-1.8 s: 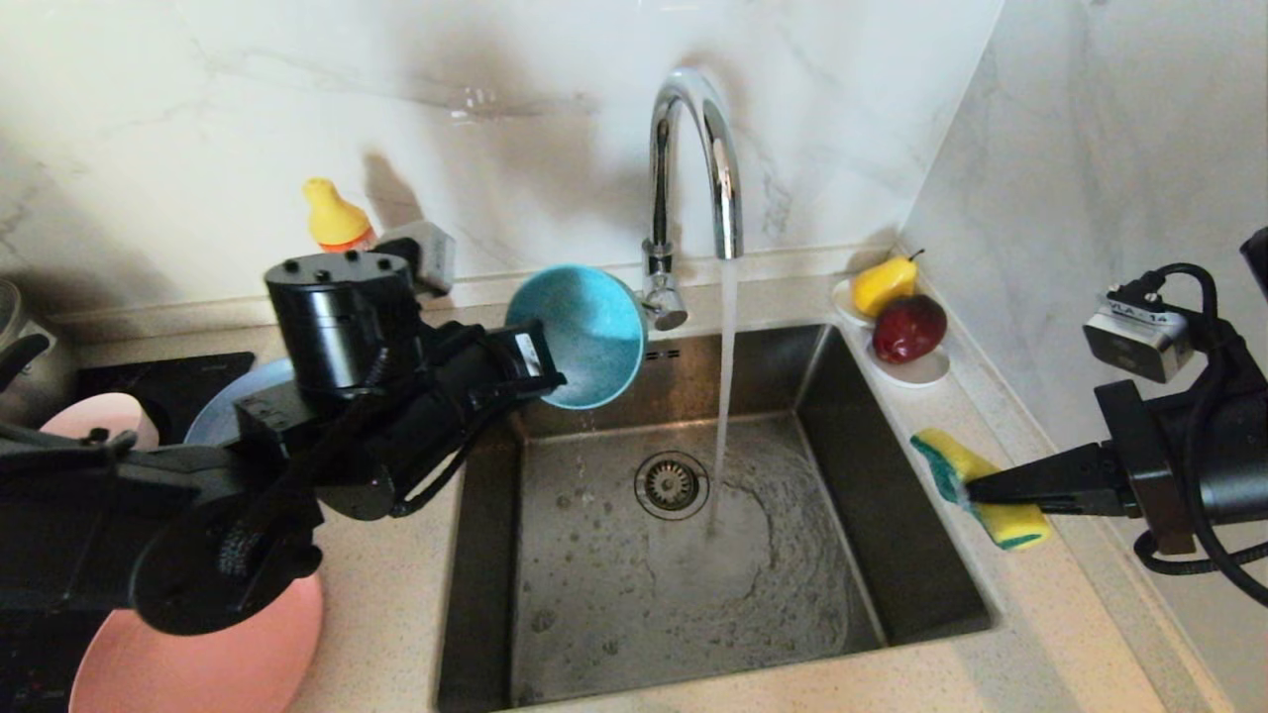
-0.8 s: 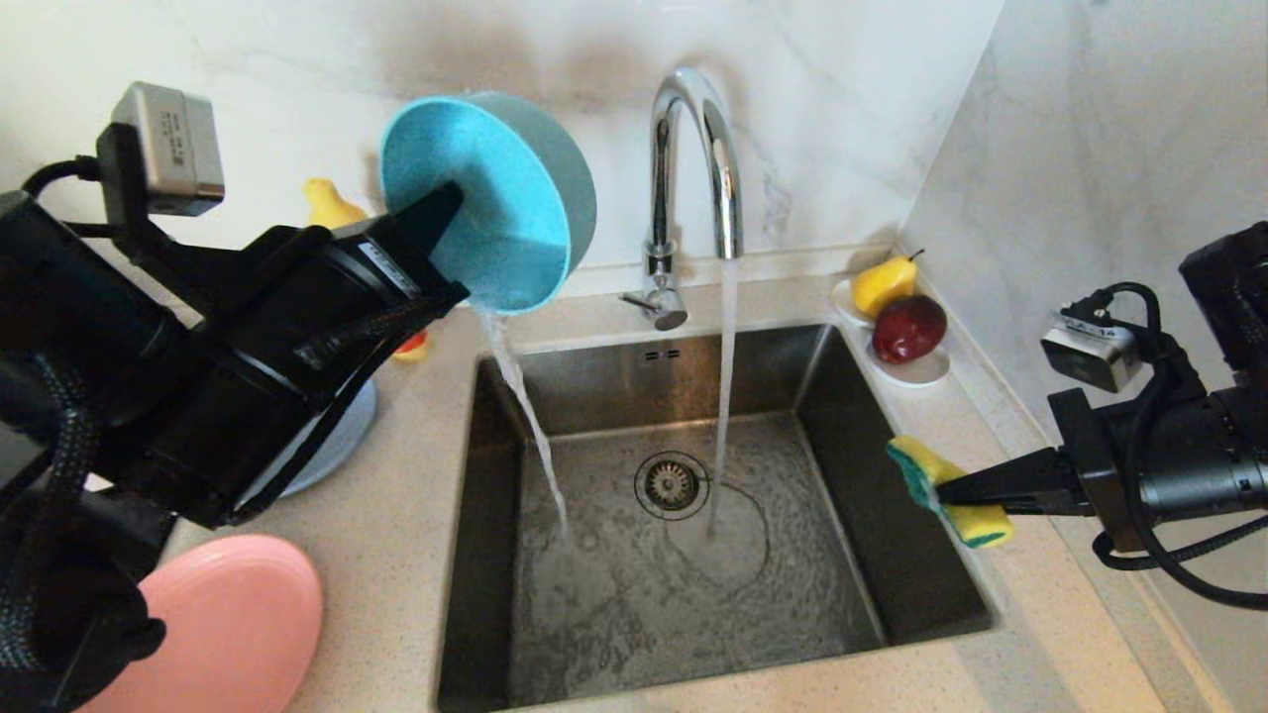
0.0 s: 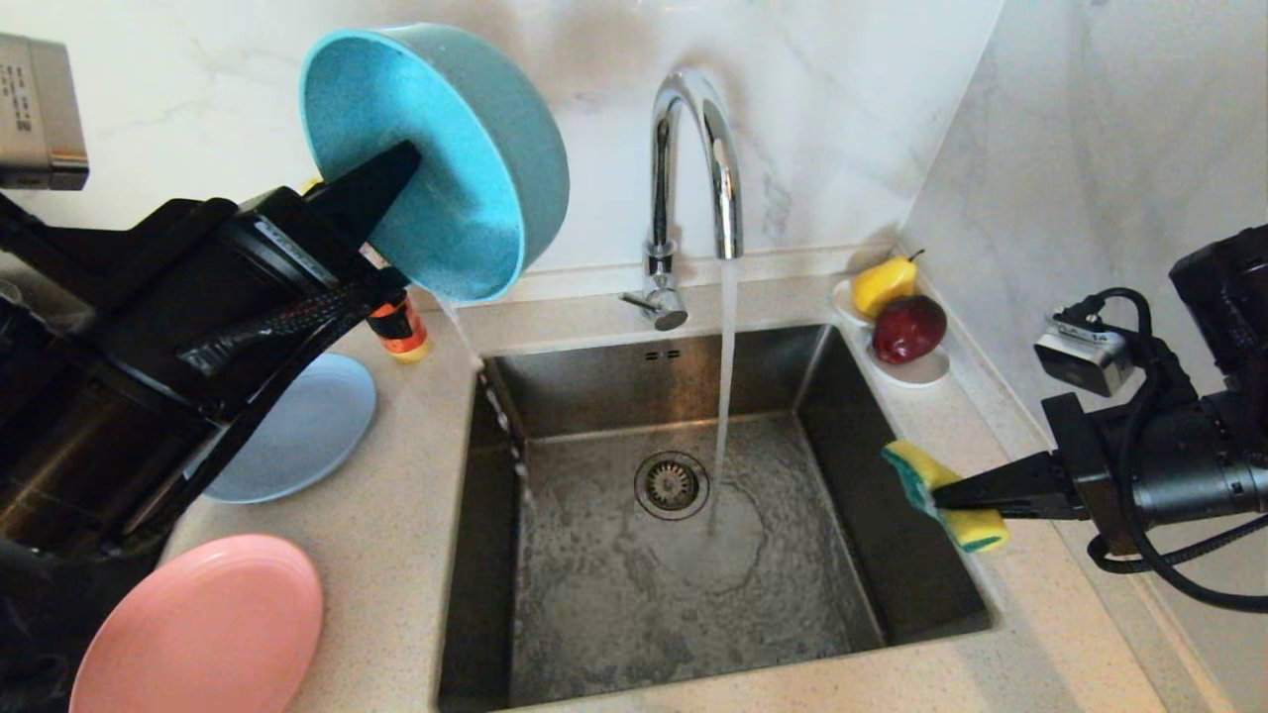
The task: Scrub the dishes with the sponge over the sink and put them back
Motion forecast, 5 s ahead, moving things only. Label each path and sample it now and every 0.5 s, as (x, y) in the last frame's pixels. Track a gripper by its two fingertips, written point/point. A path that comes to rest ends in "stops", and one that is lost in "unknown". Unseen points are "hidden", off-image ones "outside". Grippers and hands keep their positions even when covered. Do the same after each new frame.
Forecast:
teal bowl: (434, 162) (493, 302) (404, 413) (223, 458) (47, 499) (11, 560) (0, 614) (0, 634) (0, 644) stops
yellow and green sponge: (945, 497) (953, 500) (959, 511) (961, 524) (954, 523) (940, 523) (931, 522) (935, 519) (939, 515) stops
robot's left gripper: (405, 162)/(408, 161) (460, 289)/(463, 289) (381, 430)/(384, 429) (153, 476)/(157, 474) outside outside outside outside outside outside outside
robot's right gripper: (942, 498)/(943, 499) (950, 502)/(951, 503) (957, 510)/(958, 511) (961, 528)/(961, 530) (952, 529)/(954, 530) (932, 525)/(933, 527) (928, 526)/(929, 527) (934, 520)/(935, 522) (937, 518)/(938, 519) (936, 520)/(936, 522) (945, 515)/(945, 516)

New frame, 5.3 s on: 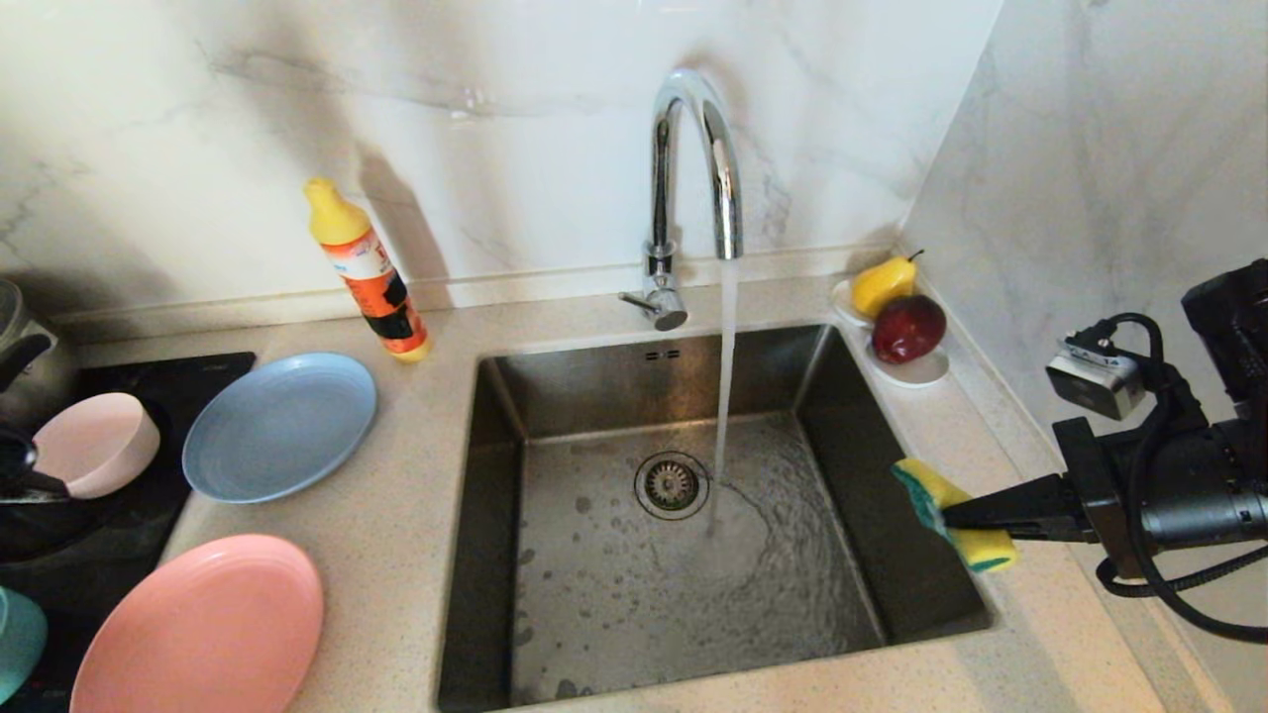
blue plate: (279, 428) (279, 428) (279, 428) (279, 428) (279, 428) (279, 428) (279, 428) (279, 428) (280, 428) (257, 426) (230, 423)
yellow and green sponge: (955, 515) (949, 523) (945, 527) (944, 525) (943, 523) (945, 519) (945, 518) (943, 522) (937, 518) (930, 516) (926, 523)
robot's left gripper: (52, 495)/(54, 494) (93, 534)/(160, 485) (116, 556)/(205, 489) (124, 542)/(217, 469) (153, 525)/(245, 455) (172, 522)/(261, 454) (175, 511)/(262, 444) (178, 515)/(265, 448) (195, 507)/(251, 464) (184, 497)/(193, 491) (145, 480)/(146, 479)
robot's right gripper: (951, 517)/(952, 519) (946, 526)/(947, 527) (943, 529)/(944, 530) (941, 527)/(942, 528) (942, 525)/(943, 526) (944, 523)/(945, 524) (942, 520)/(943, 521) (942, 523)/(943, 524) (938, 525)/(939, 526) (927, 521)/(928, 522) (925, 522)/(926, 523)

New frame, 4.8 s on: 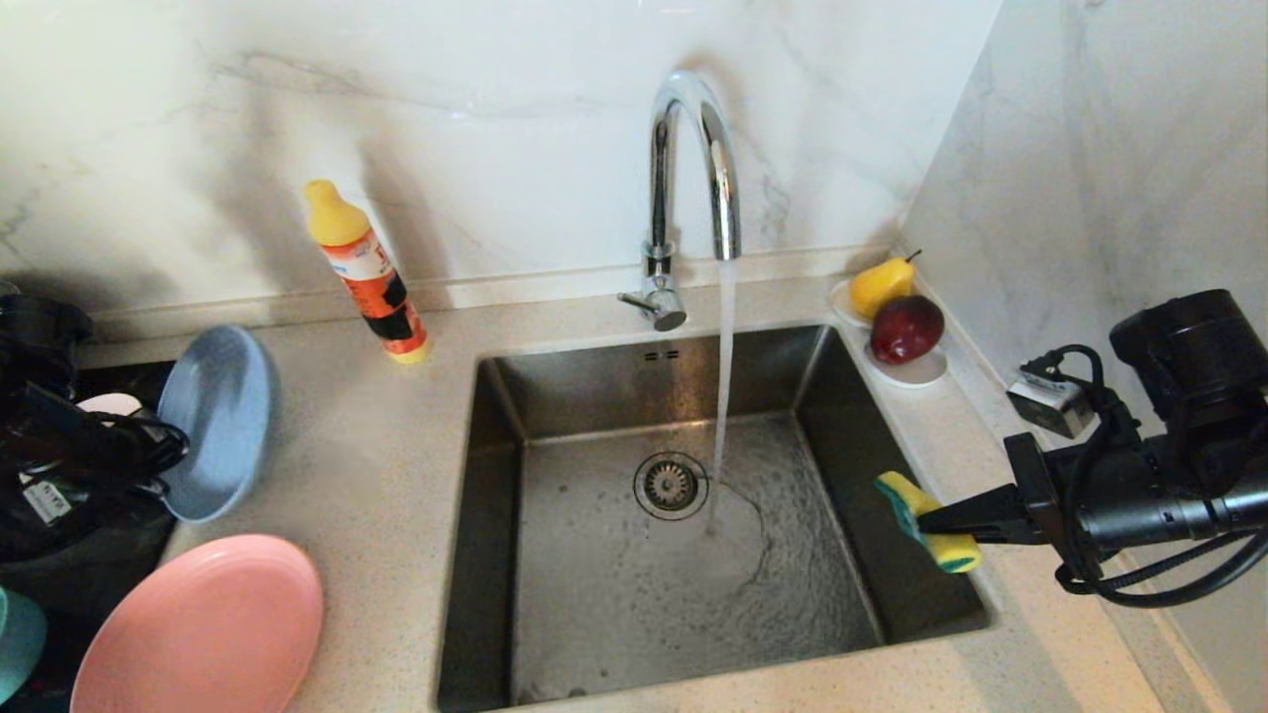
blue plate: (214, 424) (255, 422) (258, 422) (259, 422) (260, 422) (260, 422) (260, 422) (260, 422) (260, 422) (260, 422) (261, 410)
yellow and green sponge: (927, 523) (925, 523) (924, 524) (922, 526) (921, 525) (919, 519) (914, 519) (911, 530) (909, 535) stops
robot's left gripper: (155, 496)/(156, 495) (136, 464)/(137, 463) (134, 488)/(157, 470) (118, 504)/(186, 451) (122, 503)/(203, 437) (124, 507)/(210, 436) (126, 506)/(213, 433) (143, 512)/(225, 438) (153, 505)/(230, 431) (174, 491)/(215, 453) (177, 464)/(178, 463)
robot's right gripper: (926, 525)/(927, 526) (924, 525)/(925, 526) (921, 529)/(923, 531) (921, 529)/(922, 531) (921, 528)/(922, 529) (917, 517)/(918, 519) (912, 520)/(913, 521) (909, 533)/(909, 534) stops

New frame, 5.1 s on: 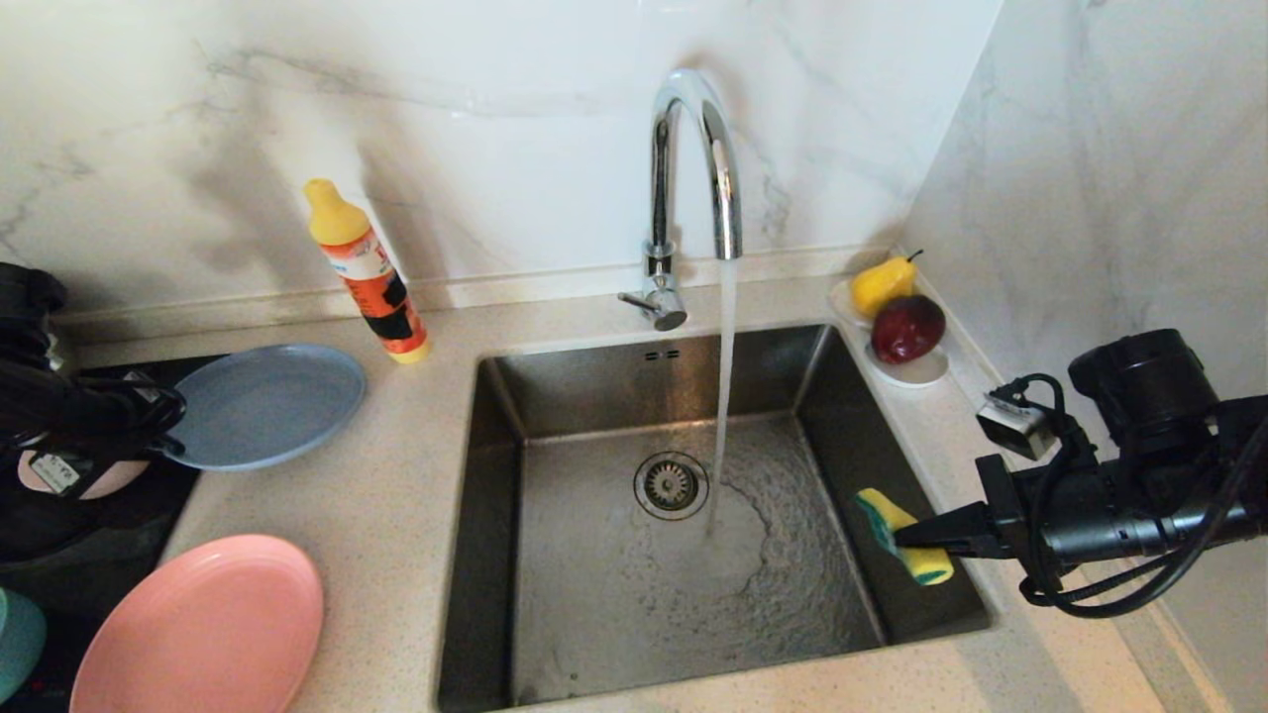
blue plate: (261, 406) (214, 374) (186, 369) (310, 392) (501, 416) (619, 405) (716, 404) (747, 432) (634, 431) (572, 383) (559, 347)
yellow and green sponge: (903, 537) (909, 543) (920, 550) (922, 545) (931, 538) (958, 536) (980, 536) (984, 541) (976, 547) stops
robot's left gripper: (170, 456)/(171, 455) (103, 407)/(104, 406) (40, 409)/(42, 408) (187, 408)/(189, 408) (394, 413)/(395, 413) (545, 404)/(546, 404) (628, 406)/(629, 406) (655, 433)/(656, 433) (551, 419)/(552, 419) (492, 367)/(493, 367) (470, 337)/(471, 337)
robot's right gripper: (903, 539)/(904, 541) (907, 546)/(908, 548) (917, 552)/(918, 553) (919, 549)/(920, 550) (927, 541)/(928, 542) (953, 537)/(954, 538) (978, 540)/(979, 541) (980, 545)/(981, 546) (973, 553)/(974, 554) stops

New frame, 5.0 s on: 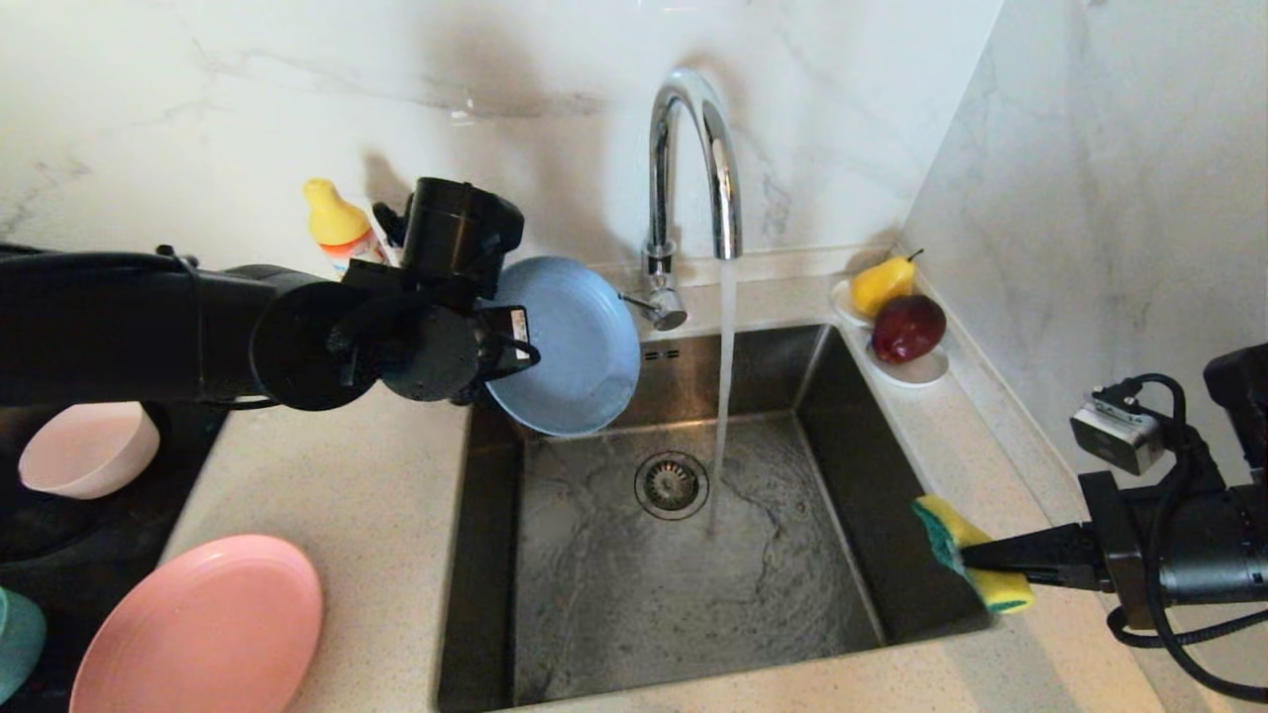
blue plate: (559, 347) (554, 359) (571, 404) (577, 490) (584, 516) (597, 524) (613, 532) (621, 541) stops
yellow and green sponge: (975, 555) (972, 548) (961, 537) (892, 491) (754, 468) (662, 486) (618, 528) (592, 574) (577, 617) (582, 582) (626, 510)
robot's left gripper: (470, 337)/(471, 337) (448, 347)/(449, 347) (465, 385)/(466, 385) (462, 457)/(464, 458) (467, 461)/(468, 461) (482, 455)/(483, 455) (503, 472)/(504, 473) stops
robot's right gripper: (969, 557)/(969, 559) (969, 553)/(970, 554) (957, 541)/(957, 542) (894, 498)/(894, 499) (736, 467)/(738, 468) (636, 502)/(638, 503) (615, 515)/(617, 515) (590, 582)/(593, 582) (567, 624)/(570, 624) (580, 577)/(582, 577) (635, 481)/(636, 481)

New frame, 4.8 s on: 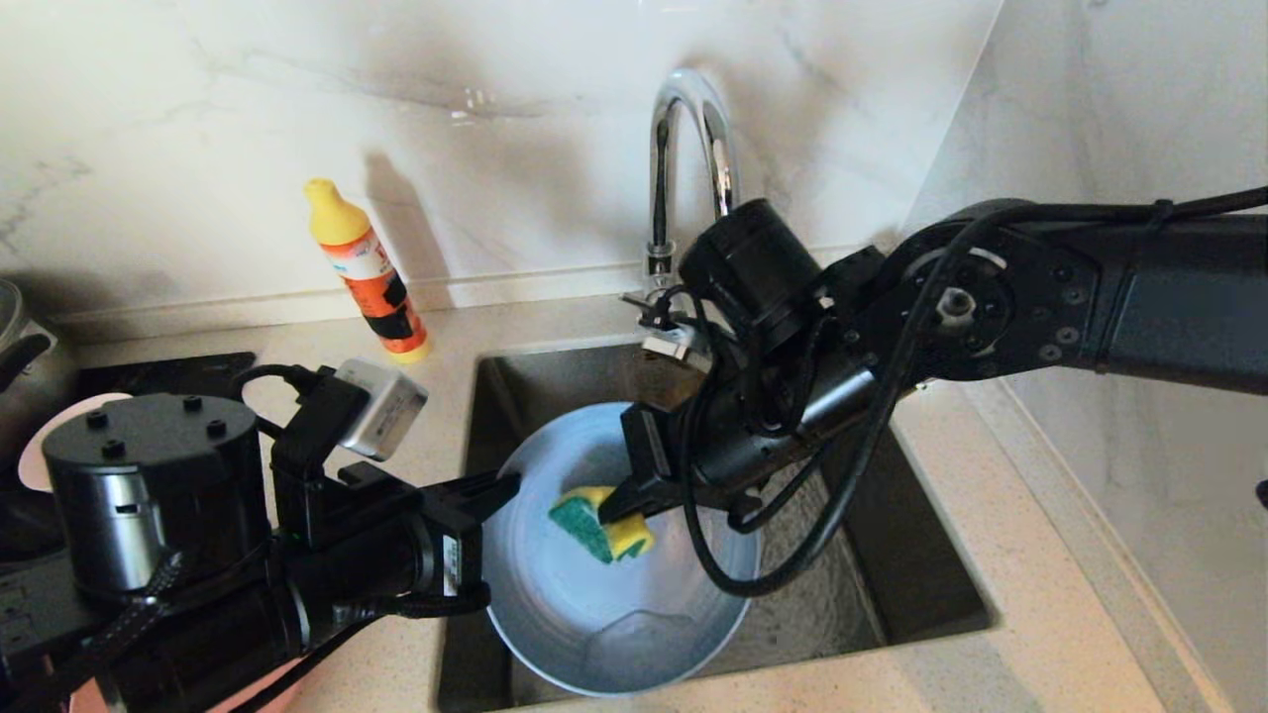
blue plate: (622, 549) (615, 543) (613, 545) (613, 547) (610, 549) (606, 550) (630, 518) (655, 484) (682, 451) (717, 429) (693, 430)
yellow and green sponge: (600, 523) (663, 491) (628, 510) (586, 532) (600, 537) (663, 526) (773, 475) (886, 422) (991, 382) (1039, 425) (1037, 458)
robot's left gripper: (508, 480)/(509, 480) (499, 475)/(501, 475) (499, 461)/(500, 462) (503, 466)/(505, 467) (501, 479)/(502, 480) (495, 476)/(497, 476) (496, 461)/(498, 462) (527, 433)/(528, 433) (584, 415)/(585, 415) (627, 398)/(628, 398) (661, 423)/(662, 423)
robot's right gripper: (609, 512)/(611, 512) (673, 475)/(675, 476) (675, 532)/(677, 533) (587, 554)/(589, 554) (602, 488)/(604, 489) (675, 511)/(677, 512) (651, 575)/(653, 575) (766, 418)/(767, 419) (1001, 384)/(1002, 385) (1036, 426)/(1037, 427) (1042, 456)/(1043, 458)

